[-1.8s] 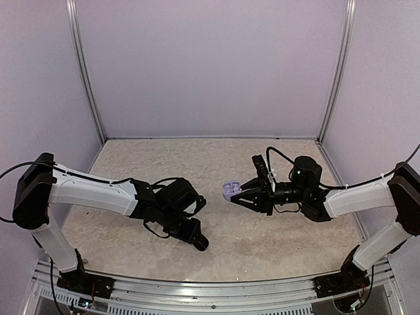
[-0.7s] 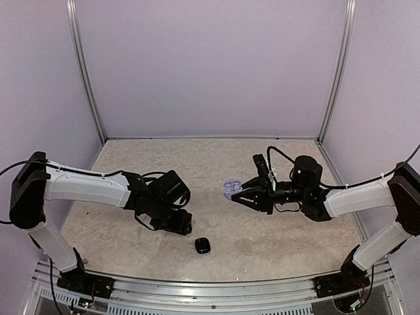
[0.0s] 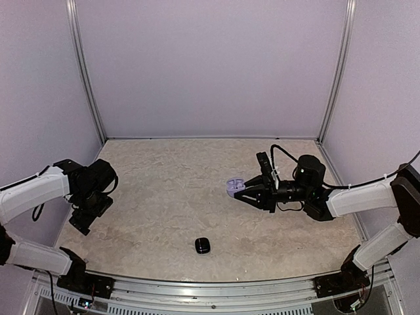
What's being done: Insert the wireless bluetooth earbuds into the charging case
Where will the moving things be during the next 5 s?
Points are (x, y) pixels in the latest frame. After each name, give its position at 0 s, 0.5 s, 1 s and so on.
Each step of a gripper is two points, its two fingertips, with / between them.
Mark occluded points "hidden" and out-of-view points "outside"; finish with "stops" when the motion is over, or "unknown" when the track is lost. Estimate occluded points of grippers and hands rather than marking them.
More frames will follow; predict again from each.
purple charging case: (236, 187) (236, 186) (236, 186) (236, 186) (236, 186) (236, 188) (235, 188) (236, 187) (242, 183) (252, 179) (253, 181)
purple earbud: (85, 261) hidden hidden (83, 243) (83, 243) hidden hidden hidden (132, 205) hidden hidden
robot's left gripper: (87, 231)/(103, 210) (83, 259)/(93, 237) (83, 262)/(93, 241) (104, 237)/(116, 216) (88, 231)/(95, 212) (83, 245)/(88, 230) (82, 248)/(84, 239) (83, 240)/(84, 238) (150, 199)/(151, 199) (188, 213)/(189, 213) (195, 210)/(204, 220)
robot's right gripper: (236, 194)/(235, 190) (236, 194)/(236, 190) (236, 194)/(236, 189) (236, 194)/(236, 190) (236, 194)/(236, 190) (236, 195)/(236, 190) (236, 195)/(235, 191) (236, 195)/(235, 191) (240, 190)/(240, 186) (252, 186)/(252, 182) (253, 188)/(254, 184)

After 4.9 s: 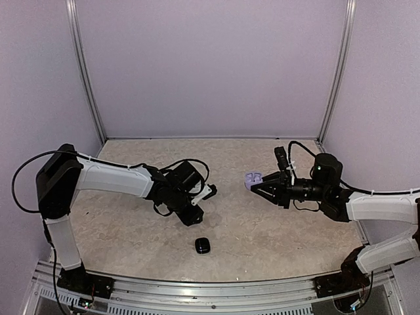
purple charging case: (253, 180) (254, 183) (255, 186) (255, 188) (253, 189) (249, 192) (242, 196) (232, 208) (220, 227) (209, 245) (209, 249)
purple earbud: hidden hidden (191, 219) (191, 219) (191, 218) (192, 215) (191, 210) (191, 207) hidden hidden hidden
robot's left gripper: (194, 213)/(201, 221) (180, 196)/(192, 205) (178, 202)/(188, 210) (183, 215)/(191, 223) (189, 218)/(194, 224) (192, 218)/(194, 221) (195, 203)/(197, 206) (188, 223)/(189, 228) (192, 243)/(191, 249) (195, 250)/(194, 256) (198, 251)/(196, 256)
robot's right gripper: (252, 187)/(253, 184) (254, 191)/(254, 187) (254, 194)/(254, 189) (255, 195)/(254, 191) (253, 197)/(253, 192) (251, 197)/(251, 193) (245, 192)/(245, 186) (234, 221)/(231, 215) (221, 249)/(217, 244) (214, 253)/(209, 249) (212, 258)/(208, 254)

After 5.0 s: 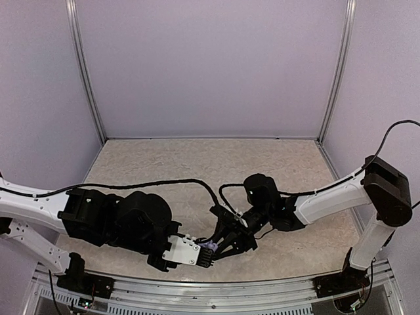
purple charging case: (209, 249) (208, 250) (208, 250) (208, 251) (207, 254) (208, 253) (209, 247) (218, 226) (224, 211) stops
purple earbud: hidden hidden hidden hidden (203, 252) (203, 252) hidden hidden (220, 214) stops
robot's left gripper: (198, 251)/(196, 256) (200, 252)/(199, 257) (203, 255)/(201, 260) (203, 256)/(201, 262) (204, 257)/(201, 266) (205, 253)/(200, 265) (204, 242)/(198, 262) (182, 177)/(197, 221) (209, 209)/(216, 241) (217, 214)/(223, 243) (217, 213)/(223, 242)
robot's right gripper: (212, 258)/(208, 254) (212, 259)/(208, 255) (212, 260)/(207, 256) (212, 262)/(207, 258) (211, 266)/(206, 261) (211, 265)/(206, 261) (213, 259)/(208, 254) (220, 237)/(217, 230) (225, 219)/(225, 212) stops

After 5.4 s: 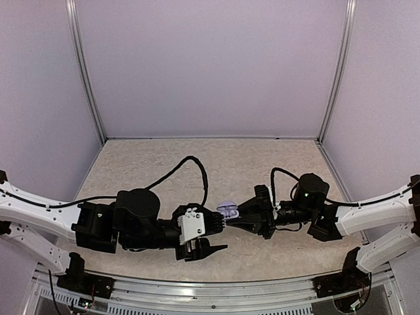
purple charging case: (228, 211) (228, 212) (229, 215) (228, 221) (221, 221) (219, 221) (219, 221) (217, 224) (221, 236) (223, 246) (223, 250)
robot's left gripper: (222, 218)/(226, 246) (212, 200)/(220, 231) (220, 212)/(225, 240) (224, 220)/(227, 248) (212, 210)/(218, 241) (223, 212)/(225, 236) (224, 212)/(226, 232) (223, 217)/(225, 236) (224, 229)/(225, 245) (228, 241)/(228, 255) (227, 240)/(226, 263)
robot's right gripper: (227, 222)/(226, 215) (227, 223)/(226, 215) (228, 226)/(227, 218) (229, 230)/(227, 223) (222, 227)/(220, 222) (220, 229)/(219, 225) (219, 229)/(218, 225) (234, 219)/(233, 203) (261, 201)/(269, 183) (260, 203)/(269, 185) (259, 204)/(269, 187)

